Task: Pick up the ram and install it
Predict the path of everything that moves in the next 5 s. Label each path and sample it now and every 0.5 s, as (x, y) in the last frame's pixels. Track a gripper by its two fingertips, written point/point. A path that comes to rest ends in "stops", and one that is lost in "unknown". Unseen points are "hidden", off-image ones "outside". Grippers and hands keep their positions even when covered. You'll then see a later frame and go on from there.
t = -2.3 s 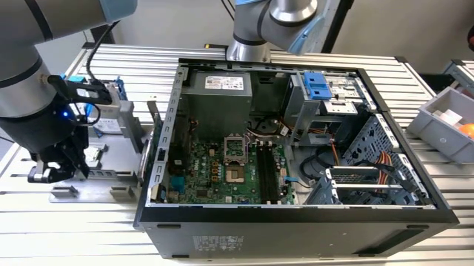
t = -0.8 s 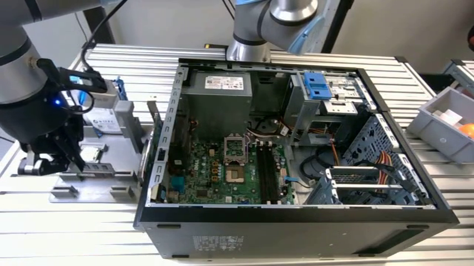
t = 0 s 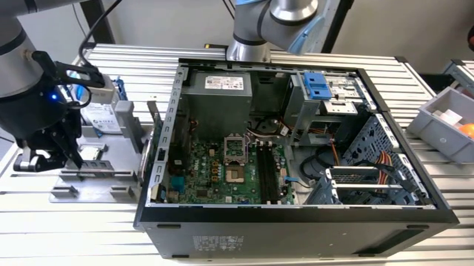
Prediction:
RAM stick: (70, 165) (69, 163) (68, 162) (67, 160) (65, 158) (64, 156) (63, 155) (61, 153) (60, 151) (58, 149) (57, 147)
gripper: (76, 165)/(76, 165) (75, 163)/(75, 163) (74, 162)/(74, 162) (72, 160)/(72, 160) (71, 159)/(71, 159) (70, 157)/(70, 157) (68, 155)/(68, 155) (67, 154)/(67, 154) (66, 152)/(66, 152) (65, 151)/(65, 151) (63, 148)/(63, 148)

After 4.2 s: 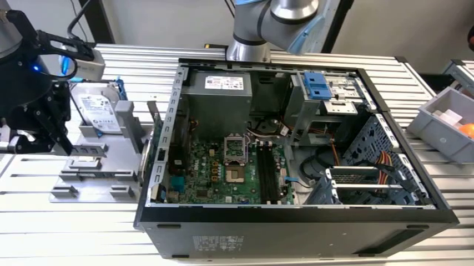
RAM stick: (59, 150) (58, 148) (56, 146) (54, 144) (53, 142) (51, 140) (50, 138) (48, 136) (47, 134) (46, 133) (44, 130)
gripper: (65, 151)/(65, 151) (64, 150)/(64, 150) (62, 147)/(62, 147) (60, 145)/(60, 145) (59, 142)/(59, 142) (57, 140)/(57, 140) (56, 138)/(56, 138) (54, 136)/(54, 136) (53, 135)/(53, 135) (52, 133)/(52, 133) (50, 131)/(50, 131)

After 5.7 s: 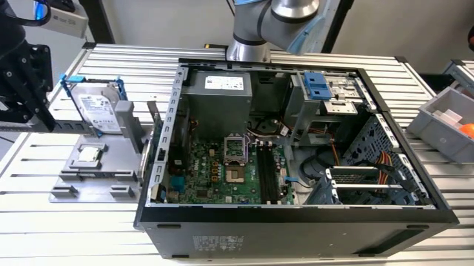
RAM stick: (41, 126) (39, 124) (37, 121) (35, 119) (33, 117) (32, 115) (30, 113) (31, 112) (38, 112) (46, 112) (53, 112)
gripper: (47, 127)/(47, 127) (45, 124)/(45, 124) (44, 122)/(44, 122) (42, 119)/(42, 119) (41, 118)/(41, 118) (39, 116)/(39, 116) (36, 112)/(36, 112) (38, 112)/(38, 112) (47, 112)/(47, 112) (56, 112)/(56, 112) (63, 112)/(63, 112)

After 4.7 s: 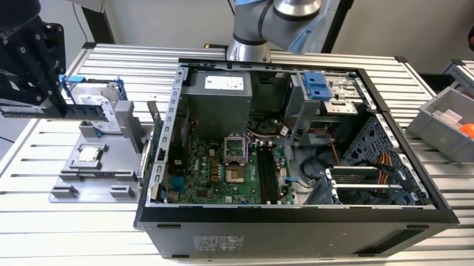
RAM stick: (49, 112) (55, 112) (59, 112) (59, 112) (60, 112) (61, 112) (63, 112) (65, 112) (67, 112) (69, 112) (71, 112)
gripper: (59, 112)/(59, 112) (66, 113)/(66, 113) (69, 113)/(69, 113) (69, 113)/(69, 113) (69, 113)/(69, 113) (71, 113)/(71, 113) (73, 113)/(73, 113) (75, 113)/(75, 113) (77, 113)/(77, 113) (79, 113)/(79, 113) (81, 113)/(81, 113)

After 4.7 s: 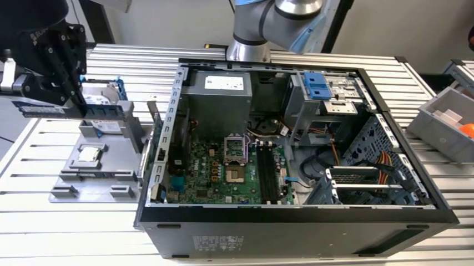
RAM stick: (70, 112) (72, 112) (75, 112) (78, 112) (81, 112) (84, 112) (88, 112) (91, 112) (94, 112) (97, 112) (99, 112)
gripper: (80, 113)/(80, 113) (82, 113)/(82, 113) (85, 113)/(85, 113) (88, 113)/(88, 113) (92, 113)/(92, 113) (95, 113)/(95, 113) (98, 113)/(98, 113) (101, 114)/(101, 114) (104, 114)/(104, 114) (106, 114)/(106, 114) (109, 114)/(109, 114)

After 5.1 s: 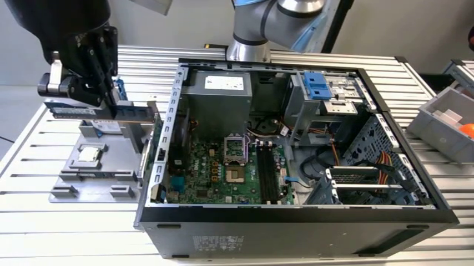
RAM stick: (100, 112) (103, 112) (106, 112) (108, 112) (111, 113) (113, 113) (117, 113) (120, 113) (123, 113) (126, 113) (129, 113)
gripper: (110, 114)/(110, 114) (112, 114)/(112, 114) (115, 114)/(115, 114) (118, 114)/(118, 114) (121, 114)/(121, 114) (123, 114)/(123, 114) (126, 115)/(126, 115) (129, 115)/(129, 115) (133, 115)/(133, 115) (136, 115)/(136, 115) (139, 115)/(139, 115)

